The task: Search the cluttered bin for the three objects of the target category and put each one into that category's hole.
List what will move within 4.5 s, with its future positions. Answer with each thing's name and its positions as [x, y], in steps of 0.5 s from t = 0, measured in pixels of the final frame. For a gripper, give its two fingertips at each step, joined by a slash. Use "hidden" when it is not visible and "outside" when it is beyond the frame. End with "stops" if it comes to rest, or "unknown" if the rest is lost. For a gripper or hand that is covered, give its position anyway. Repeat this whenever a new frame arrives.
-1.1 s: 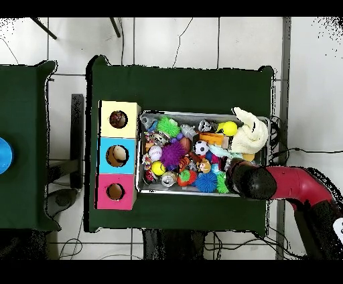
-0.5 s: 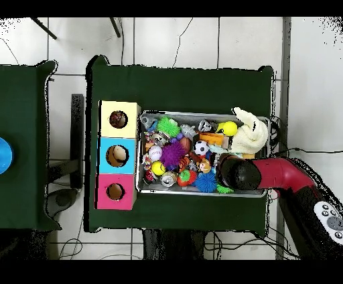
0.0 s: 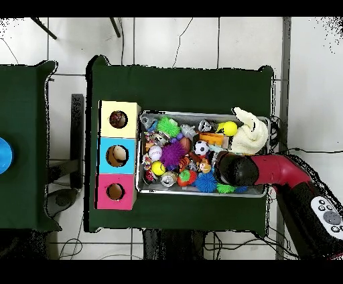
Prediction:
orange plastic toy: [212, 139] [212, 139] [212, 139] [212, 139] [211, 139] [206, 139] [205, 139] [204, 138] stops
gripper: [212, 155]/[222, 157] [219, 155]/[228, 158] [228, 149]/[238, 153] [234, 141]/[244, 145] [227, 137]/[237, 140] [222, 141]/[231, 143] [222, 140]/[232, 143] [221, 138]/[231, 140] [220, 136]/[230, 138] [218, 135]/[228, 137]

